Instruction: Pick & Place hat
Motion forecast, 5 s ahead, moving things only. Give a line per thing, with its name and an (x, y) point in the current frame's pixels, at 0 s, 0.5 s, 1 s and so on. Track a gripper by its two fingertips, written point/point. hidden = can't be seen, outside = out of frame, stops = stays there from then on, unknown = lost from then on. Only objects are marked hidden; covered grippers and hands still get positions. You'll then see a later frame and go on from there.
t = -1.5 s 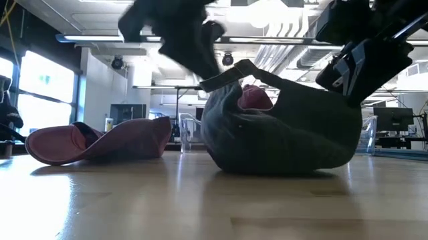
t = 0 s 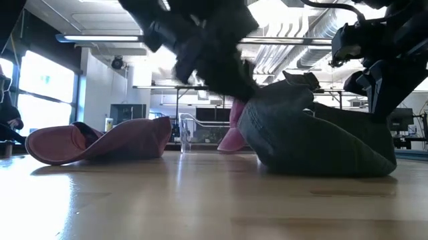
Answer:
dark green baseball cap: (316, 131) (325, 132) (333, 133) (338, 134) (344, 128) (350, 117) (334, 125) (321, 134) (317, 140) stops
robot's left gripper: (272, 109)/(270, 110) (241, 136)/(238, 136) (240, 110)/(238, 109) (238, 113)/(237, 114) (250, 103)/(250, 104) (289, 97)/(290, 97) (291, 141)/(291, 142) (285, 148)/(283, 149) (280, 152)/(279, 153) (279, 153)/(278, 154) (270, 159)/(269, 160)
robot's right gripper: (374, 121)/(373, 121) (400, 128)/(400, 128) (369, 81)/(366, 85) (332, 98)/(309, 102) (329, 100)/(326, 102) (366, 66)/(362, 68) (368, 73)/(365, 75) (323, 112)/(322, 113) (327, 102)/(318, 108) (326, 126)/(321, 125) (326, 141)/(326, 141)

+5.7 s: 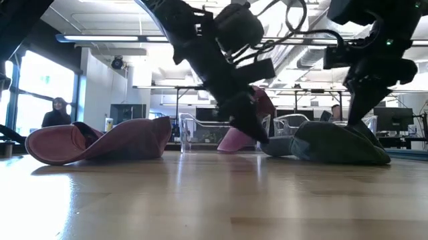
dark green baseball cap: (328, 143) (328, 143) (328, 143) (327, 140) (326, 140) (321, 138) (314, 134) (309, 133) (307, 134) stops
robot's left gripper: (267, 141)/(267, 142) (283, 129)/(281, 135) (284, 135)/(281, 150) (291, 142)/(290, 144) (290, 134)/(290, 134) (282, 130)/(282, 130) (281, 112)/(281, 112) (274, 115)/(274, 115) (272, 116)/(272, 116) stops
robot's right gripper: (349, 124)/(349, 124) (353, 126)/(353, 126) (356, 125)/(356, 125) (345, 118)/(345, 118) (325, 143)/(325, 143) (338, 124)/(338, 124) (335, 153)/(335, 153) (323, 130)/(323, 130) (303, 132)/(303, 132) (302, 135)/(297, 131) (297, 145)/(297, 145)

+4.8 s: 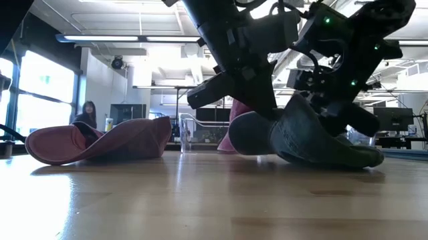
dark green baseball cap: (305, 135) (307, 135) (303, 134) (296, 135) (286, 139) (279, 143) (276, 136) (268, 138) stops
robot's left gripper: (272, 118)/(272, 118) (272, 118)/(272, 118) (273, 119)/(273, 119) (271, 121)/(271, 121) (263, 125)/(262, 125) (245, 133)/(245, 134) (238, 119)/(238, 119) (201, 110)/(187, 118) (251, 89)/(236, 97) (279, 138)/(261, 155) (274, 127)/(253, 149)
robot's right gripper: (300, 151)/(296, 146) (298, 131)/(298, 131) (298, 150)/(297, 149) (295, 135)/(295, 134) (312, 116)/(309, 117) (358, 148)/(327, 136) (325, 148)/(321, 147) (302, 120)/(301, 120) (334, 56)/(333, 56) (351, 29)/(350, 29) (351, 30)/(351, 30)

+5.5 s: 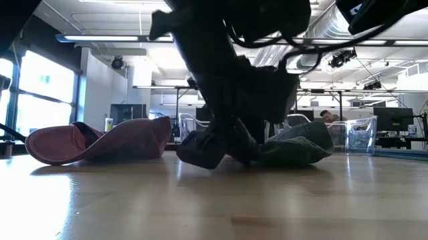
dark green baseball cap: (270, 141) (275, 134) (276, 127) (262, 119) (267, 111) (271, 109) (272, 115) (272, 121) (275, 118) (278, 112) (277, 111)
robot's left gripper: (258, 145)/(245, 165) (242, 144)/(242, 145) (243, 115)/(243, 115) (237, 101)/(237, 101) (242, 90)/(242, 90) (236, 90)/(236, 90) (230, 93)/(230, 94) (228, 97)/(228, 97) (228, 95)/(228, 95) (226, 90)/(226, 90) (219, 95)/(219, 95)
robot's right gripper: (353, 30)/(352, 30) (371, 87)/(363, 88) (370, 105)/(333, 94) (321, 134)/(297, 112) (278, 137)/(271, 115) (344, 105)/(332, 107) (344, 87)/(305, 95) (371, 135)/(316, 111) (310, 166)/(278, 138) (328, 162)/(326, 161) (366, 159)/(324, 152)

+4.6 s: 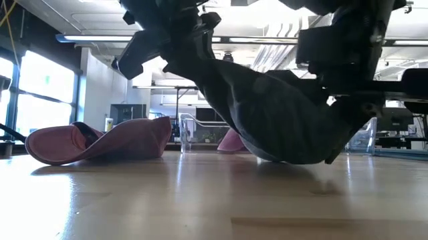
dark green baseball cap: (278, 111) (276, 110) (275, 110) (273, 109) (259, 122) (252, 128) (254, 128) (260, 122) (266, 119) (280, 101) (280, 96)
robot's left gripper: (225, 90)/(225, 90) (219, 95)/(219, 95) (208, 102)/(208, 102) (208, 103)/(208, 103) (213, 104)/(213, 104) (216, 99)/(216, 99) (207, 101)/(207, 101) (214, 101)/(214, 101) (223, 95)/(223, 95) (243, 73)/(243, 73) (245, 73)/(245, 73)
robot's right gripper: (328, 160)/(319, 158) (354, 156)/(317, 149) (374, 157)/(365, 155) (344, 124)/(328, 120) (346, 98)/(309, 97) (278, 121)/(262, 114) (288, 174)/(281, 169) (320, 125)/(309, 123) (298, 115)/(272, 110) (306, 66)/(288, 72) (291, 66)/(280, 65)

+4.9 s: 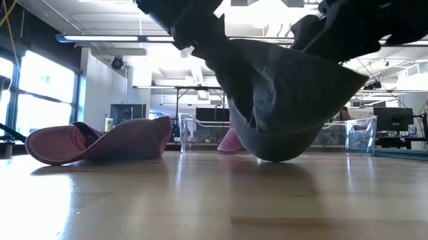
dark green baseball cap: (282, 94) (273, 103) (263, 113) (269, 113) (296, 88) (319, 70) (324, 86) (328, 100) (333, 114) (336, 123) (337, 124)
robot's left gripper: (245, 71)/(245, 71) (231, 93)/(231, 93) (231, 93)/(231, 93) (234, 98)/(235, 98) (189, 83)/(192, 86) (206, 88)/(211, 93) (215, 91)/(220, 95) (215, 92)/(219, 96) (215, 94)/(219, 98) (217, 92)/(221, 96) (218, 92)/(222, 95)
robot's right gripper: (290, 72)/(276, 72) (297, 49)/(285, 56) (255, 90)/(256, 92) (257, 95)/(256, 95) (287, 31)/(287, 32) (317, 28)/(318, 29) (318, 63)/(319, 63) (320, 80)/(322, 80) (325, 94)/(327, 93) (325, 92)/(332, 90) (326, 90)/(330, 90)

